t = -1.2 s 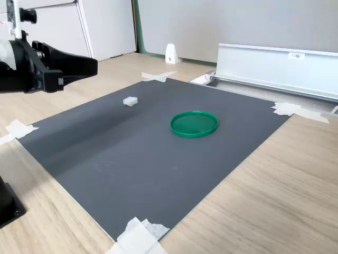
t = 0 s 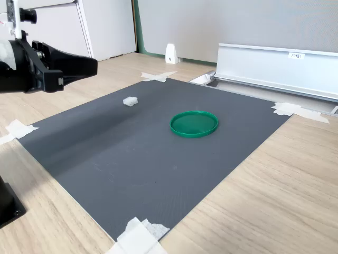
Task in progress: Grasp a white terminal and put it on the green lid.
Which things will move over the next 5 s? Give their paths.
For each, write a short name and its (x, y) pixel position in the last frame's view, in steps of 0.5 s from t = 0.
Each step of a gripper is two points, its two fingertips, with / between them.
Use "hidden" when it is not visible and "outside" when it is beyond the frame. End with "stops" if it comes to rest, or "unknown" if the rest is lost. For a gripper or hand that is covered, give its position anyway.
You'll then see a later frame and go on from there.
black robot gripper: (96, 67)/(97, 68) (92, 57)/(93, 58) (91, 51)/(93, 52) (108, 72)/(114, 71) (123, 69)/(146, 72) (121, 78)/(144, 81) (120, 87)/(143, 90) (119, 94)/(141, 98) (120, 96)/(138, 99) (120, 97)/(135, 100) (128, 100)/(141, 103)

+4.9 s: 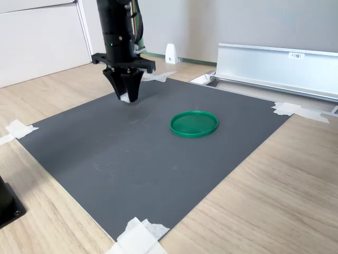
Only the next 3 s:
white terminal block: (127, 98) (163, 108) (193, 115) (192, 117) (191, 123) stops
black robot gripper: (120, 98)/(133, 101) (156, 109)/(171, 112) (184, 117)/(201, 121) (182, 117)/(201, 122) (178, 115)/(205, 123) outside outside

